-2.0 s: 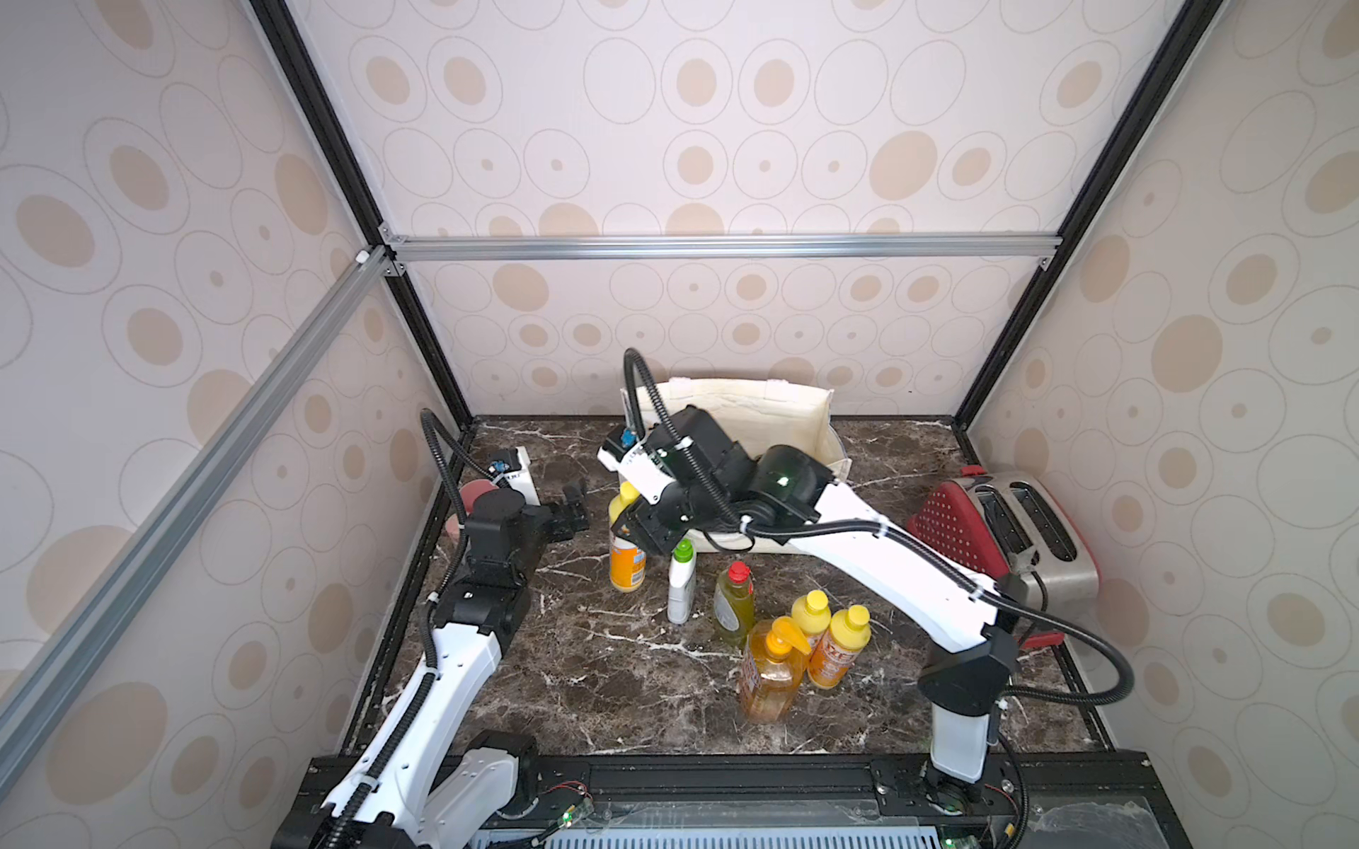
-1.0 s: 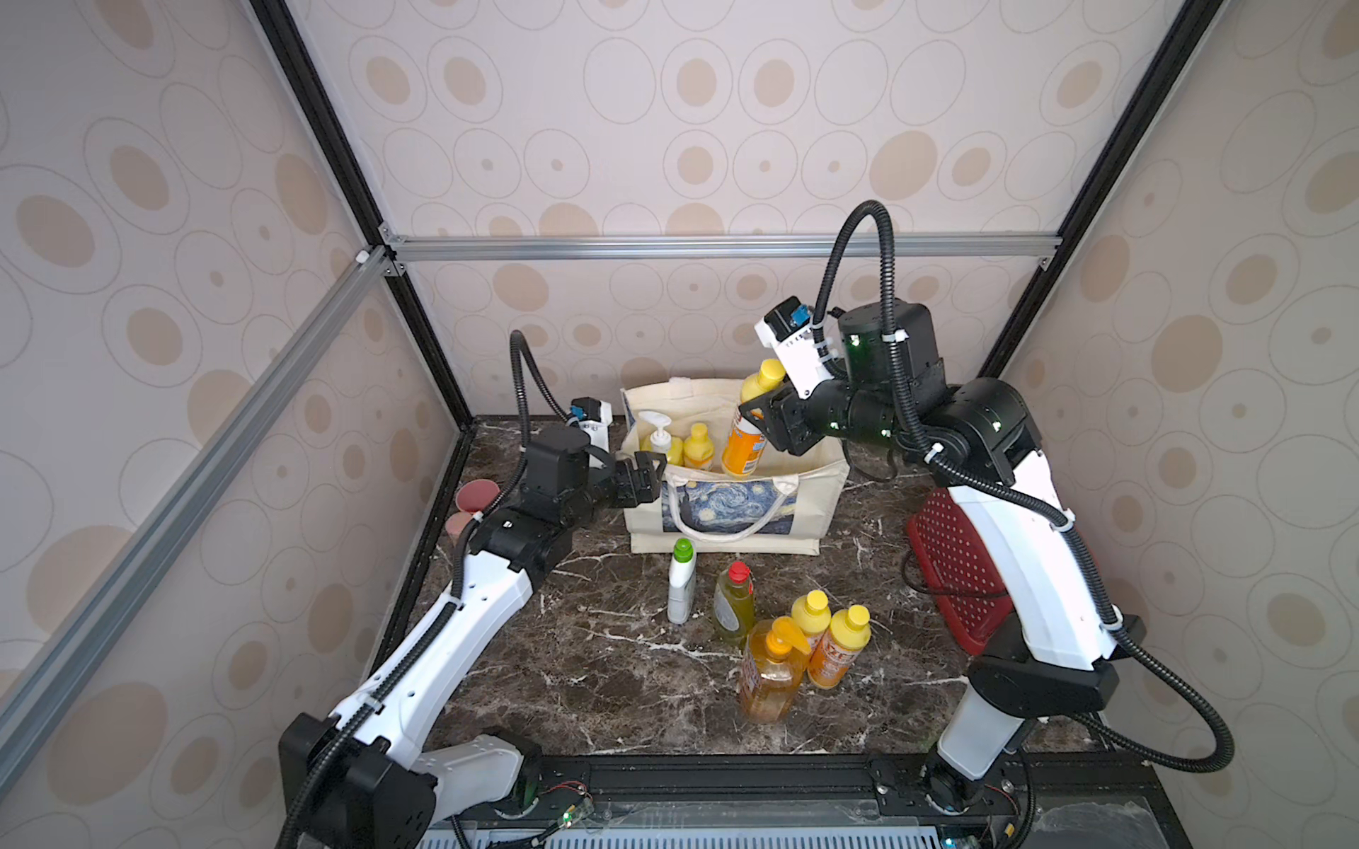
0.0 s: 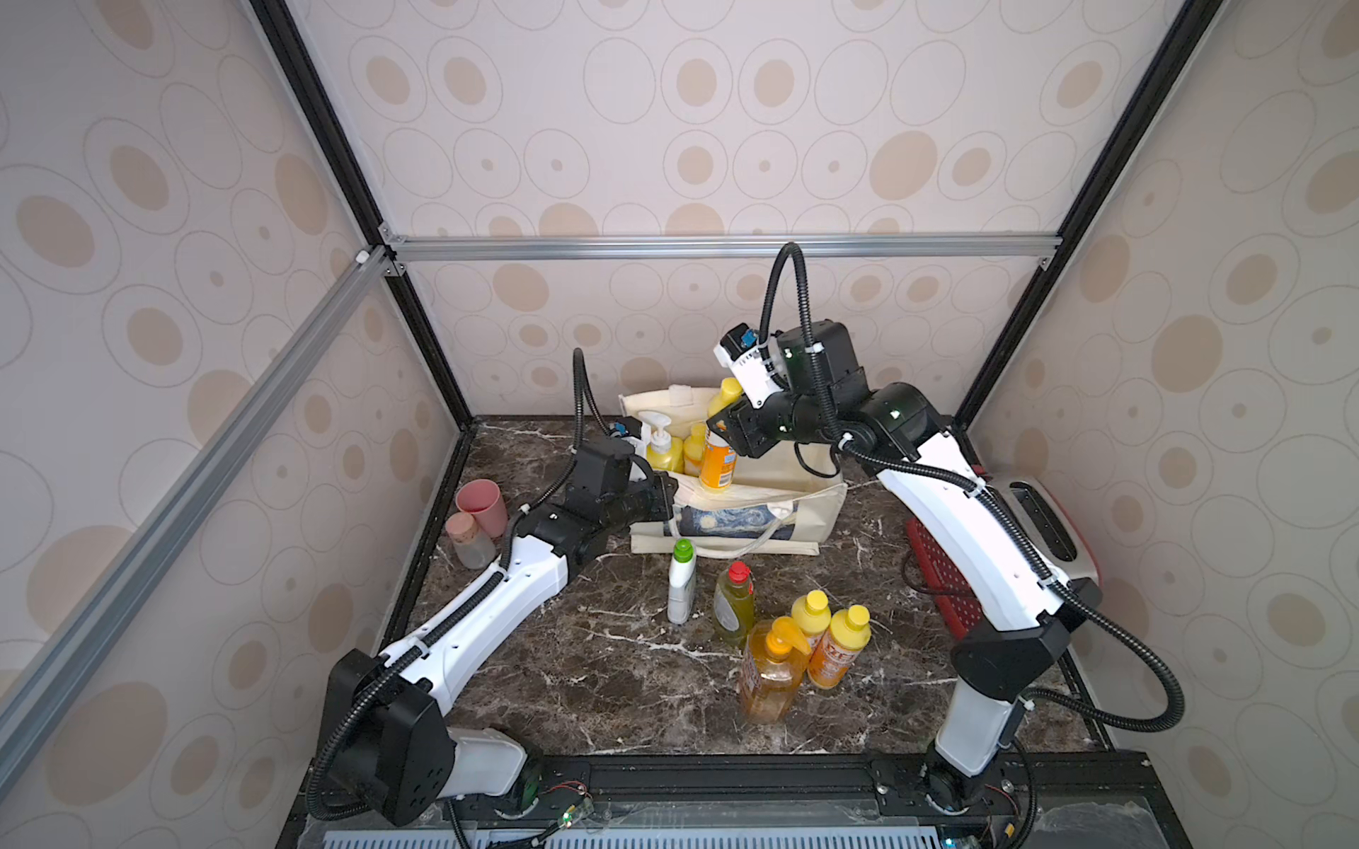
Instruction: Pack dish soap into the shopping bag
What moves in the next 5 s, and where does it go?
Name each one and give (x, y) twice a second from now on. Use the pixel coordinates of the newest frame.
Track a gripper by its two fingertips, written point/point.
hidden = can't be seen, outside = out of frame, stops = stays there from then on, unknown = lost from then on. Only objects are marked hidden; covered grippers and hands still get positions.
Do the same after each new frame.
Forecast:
orange dish soap bottle with yellow cap: (722, 435) (712, 437) (707, 431) (719, 433) (724, 427) (720, 428) (708, 431) (701, 455) (697, 472) stops
robot's left gripper: (674, 486)/(678, 485) (679, 488)/(680, 488) (669, 492)/(698, 491) (665, 498)/(716, 501) (642, 503)/(696, 504) (675, 497)/(684, 497) (689, 496)/(691, 496) stops
robot's right gripper: (711, 424)/(737, 405) (698, 426)/(723, 408) (694, 417)/(719, 398) (706, 421)/(731, 402) (713, 413)/(739, 393) (710, 416)/(736, 395) (698, 418)/(723, 398) (689, 446)/(713, 429) (685, 470)/(708, 455) stops

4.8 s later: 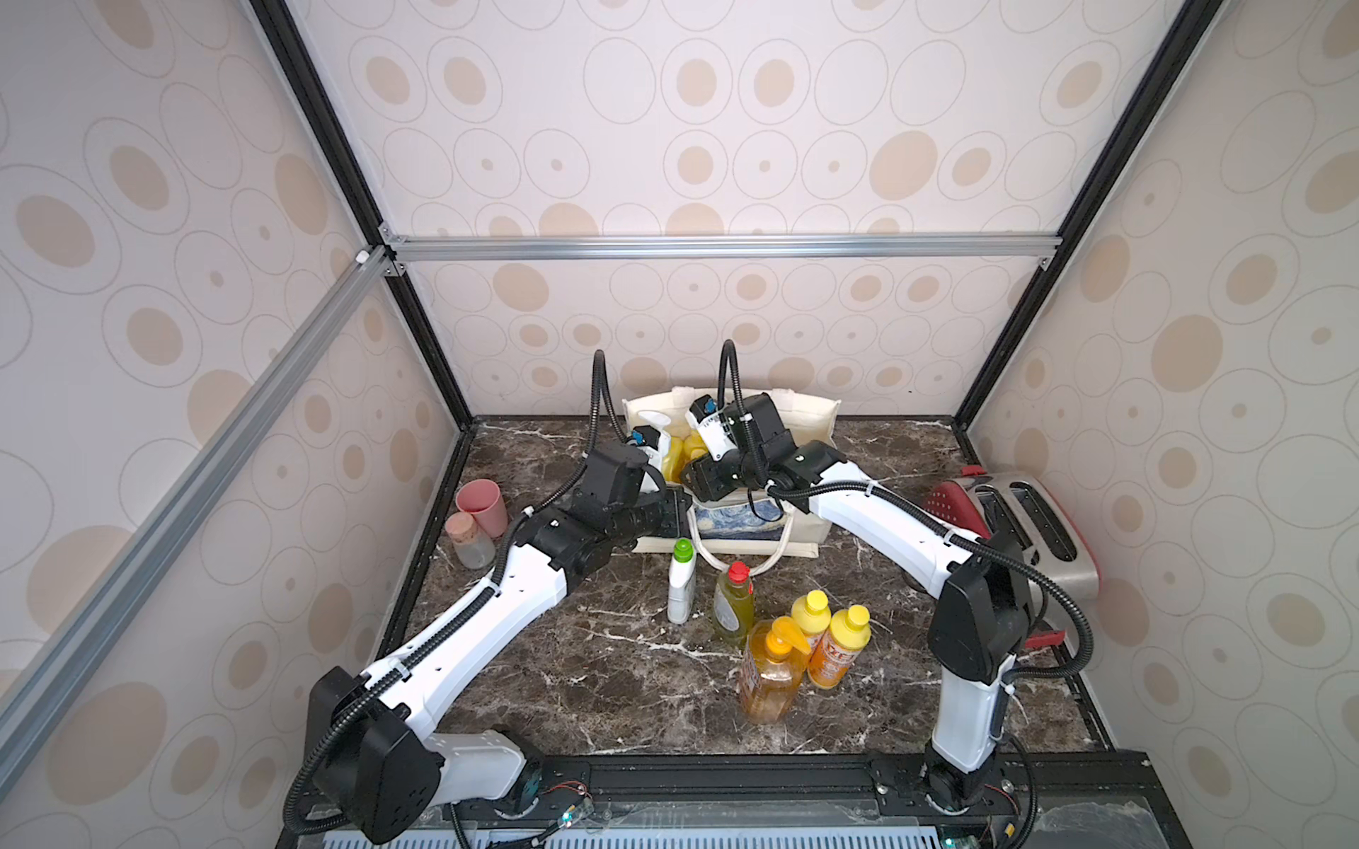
orange dish soap bottle with yellow cap: (839, 647) (839, 647) (839, 647) (839, 647) (839, 647) (839, 647) (839, 647) (843, 649) (873, 590) (827, 515) (785, 442)
robot's left gripper: (688, 501)/(690, 501) (688, 499)/(690, 499) (648, 487)/(699, 499) (555, 548)/(616, 550) stops
robot's right gripper: (679, 478)/(708, 461) (693, 455)/(726, 436) (770, 462)/(803, 440) (832, 571)/(860, 553) (844, 616)/(881, 594) (838, 651)/(876, 632) (829, 636)/(862, 620) (839, 638)/(868, 624) (866, 582)/(900, 567) (845, 489)/(878, 469) (776, 429)/(807, 409)

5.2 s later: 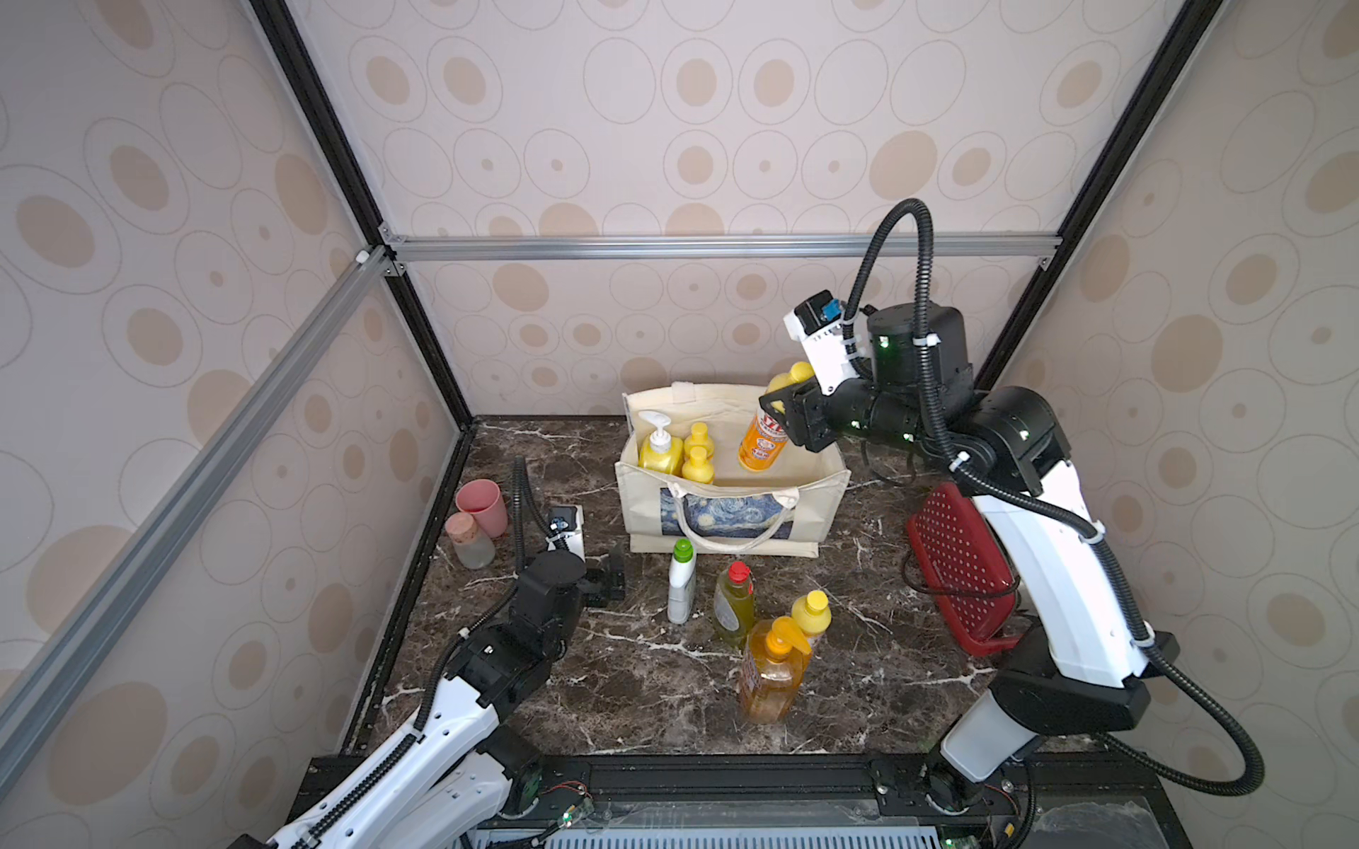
orange dish soap bottle with yellow cap: (775, 418) (736, 419) (743, 427) (731, 442) (728, 451) (728, 457) stops
robot's right gripper: (762, 401)/(793, 383) (712, 408)/(739, 394) (726, 407)/(752, 398) (714, 416)/(738, 409) (714, 441)/(738, 434) (705, 421)/(740, 412) (737, 401)/(768, 390) (825, 530)/(867, 509) (838, 593)/(877, 571) (825, 621)/(856, 600) (818, 628)/(849, 609)

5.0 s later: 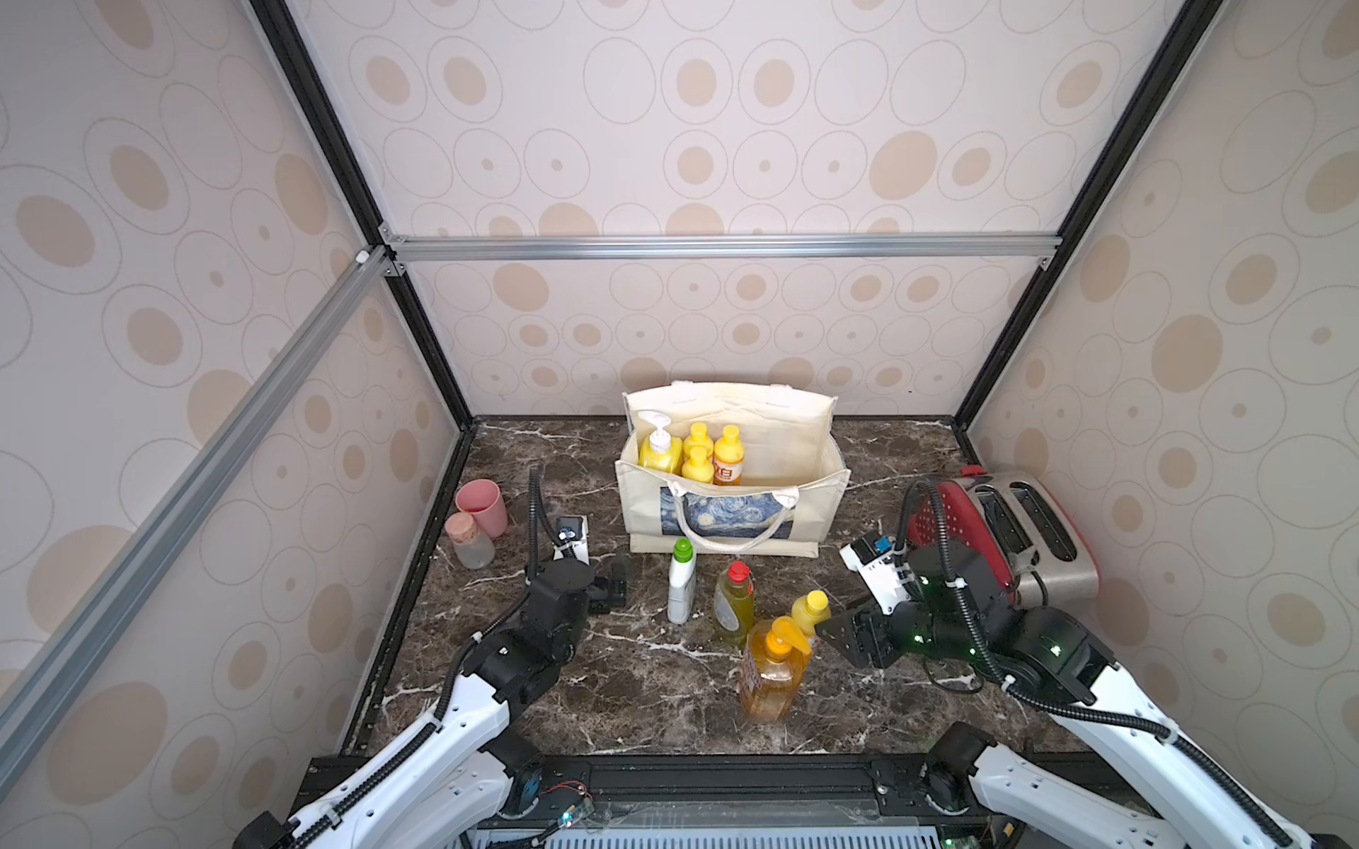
orange dish soap bottle with yellow cap: (803, 630) (803, 630) (803, 630) (812, 627) (831, 624) (847, 603) (842, 549) (833, 506) (803, 460) (767, 429) (732, 415)
robot's right gripper: (817, 628)/(848, 609) (807, 629)/(840, 610) (792, 621)/(825, 602) (801, 612)/(830, 597) (822, 607)/(851, 594) (837, 585)/(868, 571) (831, 533)/(863, 516) (822, 493)/(853, 473) (791, 444)/(820, 422) (755, 410)/(785, 390) (708, 399)/(736, 383)

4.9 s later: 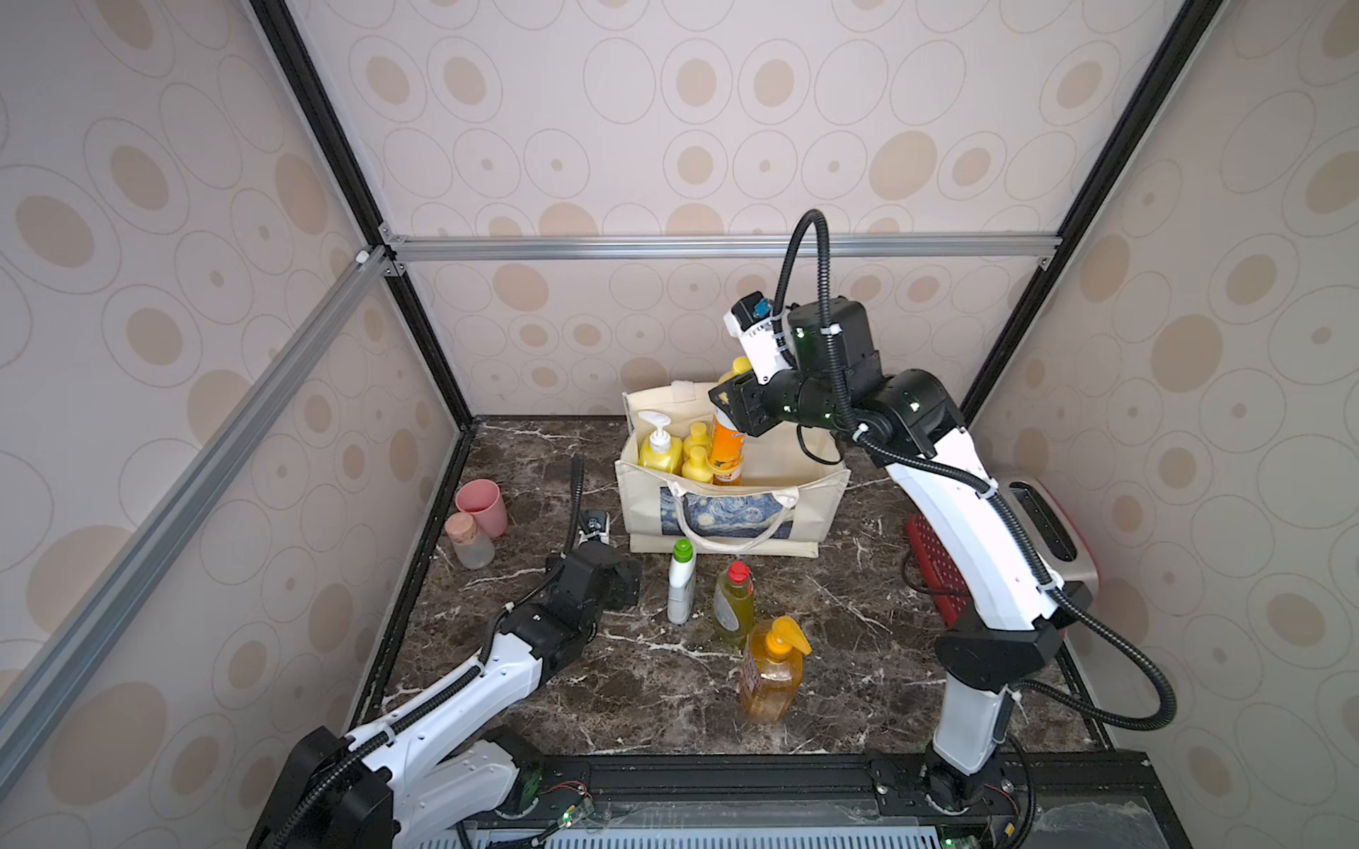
orange dish soap bottle with yellow cap: (733, 414) (731, 418) (737, 437) (738, 448) (735, 459) (730, 470) (729, 477) (729, 480) stops
robot's right gripper: (713, 394)/(741, 378) (709, 397)/(736, 381) (715, 426)/(741, 411) (724, 433)/(750, 420) (717, 442)/(742, 431) (710, 451)/(734, 441) (708, 464)/(732, 454) (709, 466)/(733, 457) (707, 463)/(736, 452) (707, 459)/(738, 447) (755, 427)/(788, 416)

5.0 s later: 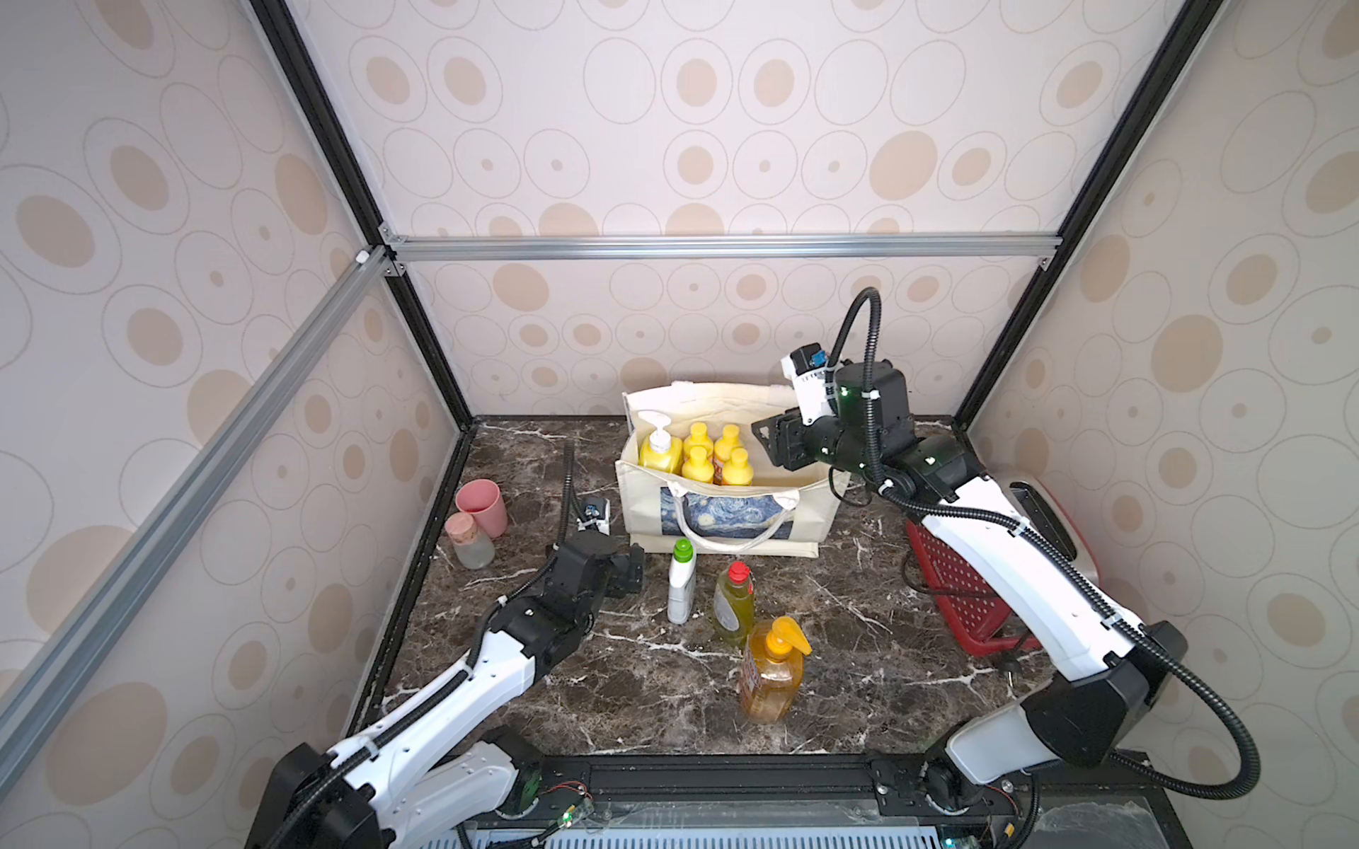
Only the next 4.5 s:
robot's left gripper: (576, 541)/(634, 547) (558, 391)/(629, 387) (523, 484)/(591, 480) stops
robot's right gripper: (755, 427)/(787, 416) (741, 455)/(770, 444) (726, 467)/(756, 453) (727, 468)/(748, 458) (728, 466)/(742, 459) (725, 464)/(739, 457) (722, 457)/(736, 451) (719, 447)/(733, 442) (720, 462)/(734, 456) (710, 447)/(744, 433)

